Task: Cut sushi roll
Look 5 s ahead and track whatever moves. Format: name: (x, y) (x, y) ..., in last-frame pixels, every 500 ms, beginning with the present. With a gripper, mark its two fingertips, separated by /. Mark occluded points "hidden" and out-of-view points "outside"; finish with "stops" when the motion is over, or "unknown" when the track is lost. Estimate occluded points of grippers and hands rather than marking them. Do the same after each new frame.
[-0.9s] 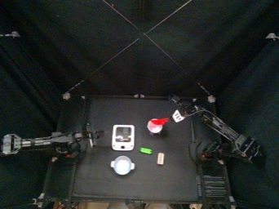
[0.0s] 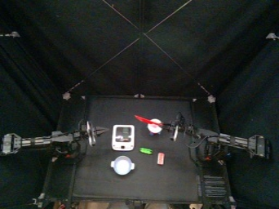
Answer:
red plastic knife: (149, 121) (138, 127) (130, 137) (130, 138) (130, 135) (130, 133) (130, 133) (130, 132) (129, 129) (129, 124) (129, 120)
left gripper: (109, 129)/(109, 130) (109, 125)/(110, 133) (110, 129)/(111, 137) (111, 127)/(111, 135) (113, 126)/(112, 135) (115, 126)/(115, 135) (116, 127)/(116, 133) (117, 129)/(117, 132) (118, 128)/(118, 129) (118, 123)/(118, 124) (118, 119)/(118, 121)
right gripper: (159, 123)/(159, 125) (147, 128)/(147, 130) (139, 137)/(139, 138) (139, 138)/(139, 140) (139, 135)/(139, 137) (140, 132)/(140, 134) (140, 132)/(140, 134) (140, 132)/(140, 133) (140, 128)/(140, 130) (140, 123)/(140, 125) (140, 119)/(140, 121)

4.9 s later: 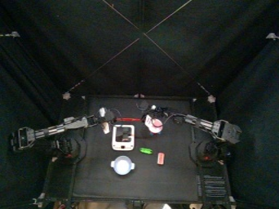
red plastic knife: (129, 120) (128, 122) (128, 124) (128, 125) (128, 125) (127, 127) (127, 128) stops
left gripper: (118, 119)/(118, 120) (118, 121)/(118, 123) (118, 123)/(118, 125) (118, 124)/(118, 126) (118, 125)/(118, 126) (117, 126)/(117, 128) (117, 127)/(117, 129) stops
right gripper: (140, 119)/(140, 121) (139, 121)/(139, 123) (139, 123)/(139, 124) (139, 124)/(139, 126) (139, 124)/(139, 126) (138, 126)/(138, 128) (138, 128)/(138, 129) stops

